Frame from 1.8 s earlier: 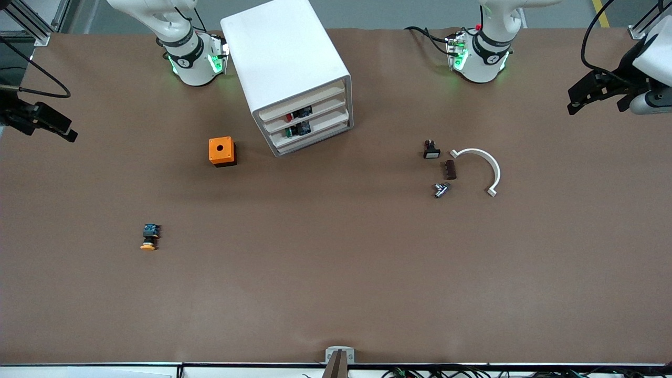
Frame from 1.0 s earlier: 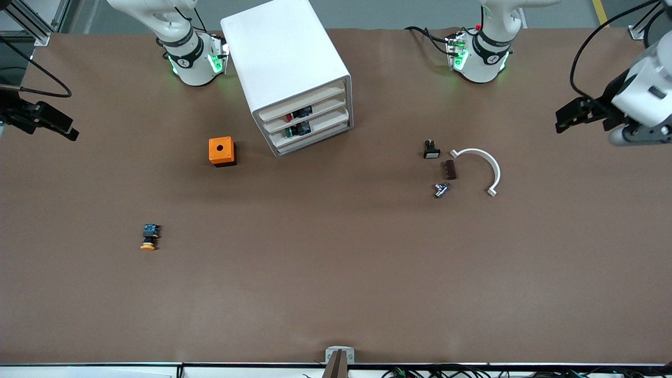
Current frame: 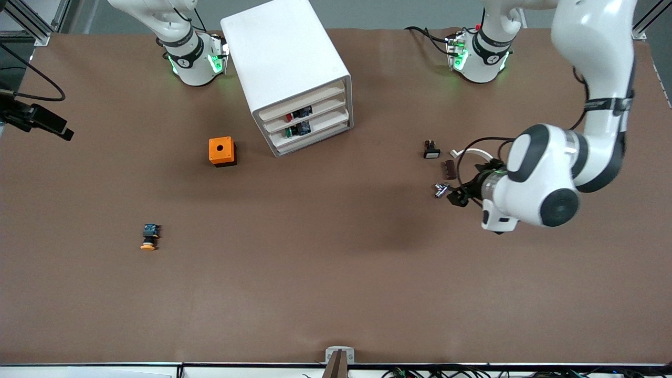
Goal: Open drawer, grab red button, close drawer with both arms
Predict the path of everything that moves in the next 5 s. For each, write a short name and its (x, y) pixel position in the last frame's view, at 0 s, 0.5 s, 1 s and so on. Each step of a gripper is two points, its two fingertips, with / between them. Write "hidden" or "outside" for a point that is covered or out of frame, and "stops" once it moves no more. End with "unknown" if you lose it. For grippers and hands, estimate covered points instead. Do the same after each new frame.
red push button: (299, 113) (299, 113) (299, 113) (299, 113) (299, 113) (300, 114) (312, 138) (319, 154) stops
white drawer: (293, 88) (293, 88) (293, 88) (293, 88) (293, 88) (294, 89) (305, 114) (313, 129) stops
robot's left gripper: (451, 189)/(475, 168) (402, 177)/(412, 149) (373, 155)/(374, 132) (348, 136)/(350, 121) (328, 116)/(328, 103) (326, 109)/(326, 104) (340, 136)/(340, 133) (345, 156)/(345, 143) (375, 184)/(374, 161) (422, 205)/(424, 178) (458, 213)/(468, 187)
robot's right gripper: (32, 129)/(70, 137) (33, 129)/(70, 137) (31, 128)/(69, 137) (32, 128)/(69, 137) (33, 127)/(70, 136) (36, 128)/(73, 136) (51, 131)/(84, 144) (101, 139)/(129, 157) (158, 147)/(182, 170) (231, 151)/(250, 177) (279, 151)/(295, 176)

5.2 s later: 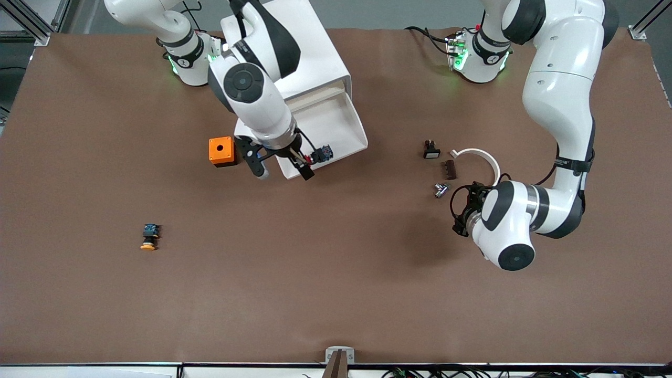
red push button: (319, 154) (319, 154) (319, 154) (318, 156) (316, 157) (276, 181) (220, 211) (180, 227) (176, 235) (181, 234) (182, 236)
white drawer: (313, 129) (313, 129) (313, 129) (313, 129) (313, 129) (313, 129) (313, 129) (304, 111) (293, 88) stops
robot's left gripper: (455, 214)/(467, 188) (428, 229)/(443, 204) (422, 233)/(444, 214) (412, 228)/(439, 214) (394, 217)/(420, 204) (373, 208)/(399, 194) (341, 184)/(365, 169) (317, 159)/(341, 143) (303, 136)/(326, 120) (309, 148)/(332, 131) (372, 205)/(398, 185)
robot's right gripper: (292, 149)/(308, 174) (308, 143)/(324, 165) (314, 139)/(329, 159) (316, 143)/(329, 159) (319, 148)/(326, 158) (284, 167)/(294, 175) (219, 200)/(231, 205) (171, 218)/(184, 220) (173, 228)/(184, 229) (176, 228)/(187, 229) (171, 230)/(187, 232)

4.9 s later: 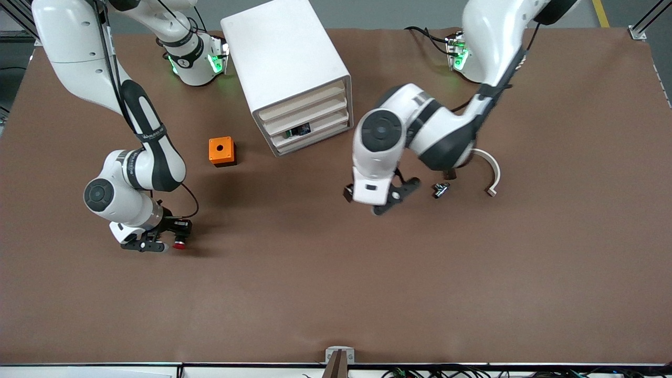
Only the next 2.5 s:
robot's left gripper: (357, 196)/(382, 177) (436, 222)/(467, 202) (521, 194)/(560, 178) (563, 156)/(611, 147) (568, 117)/(617, 111) (561, 96)/(607, 91)
robot's right gripper: (175, 230)/(188, 230) (139, 233)/(167, 235) (98, 227)/(129, 228) (55, 197)/(93, 198) (30, 180)/(70, 182) (9, 165)/(53, 167)

